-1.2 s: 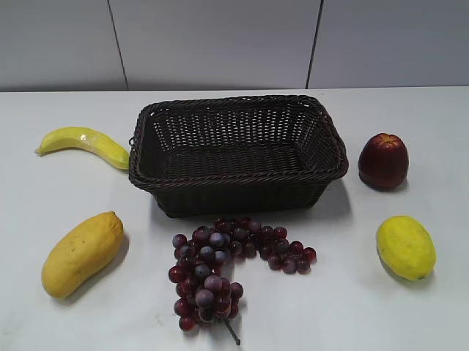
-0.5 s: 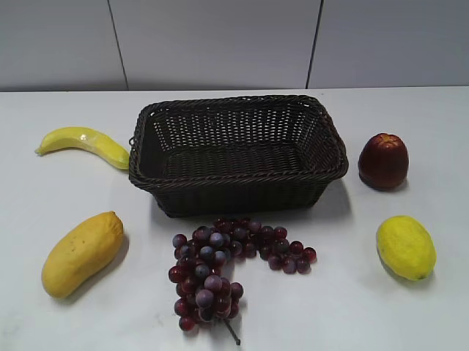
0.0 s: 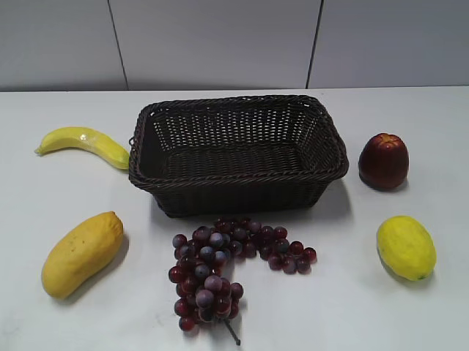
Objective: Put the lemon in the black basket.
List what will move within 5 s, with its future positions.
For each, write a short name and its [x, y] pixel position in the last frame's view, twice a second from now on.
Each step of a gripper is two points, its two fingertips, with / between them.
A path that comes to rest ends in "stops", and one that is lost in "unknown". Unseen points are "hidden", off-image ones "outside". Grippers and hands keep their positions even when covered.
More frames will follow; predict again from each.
yellow lemon: [406, 247] [406, 247] [406, 247] [406, 240] [408, 201] [370, 116] [299, 88] [251, 142] [244, 148] stops
robot's right gripper: outside outside [455, 194]/outside [395, 232]/[442, 238] [383, 247]/[424, 252] [358, 91]/[398, 100] [242, 86]/[278, 87] [235, 124]/[271, 121] [319, 17]/outside [427, 8]/outside outside

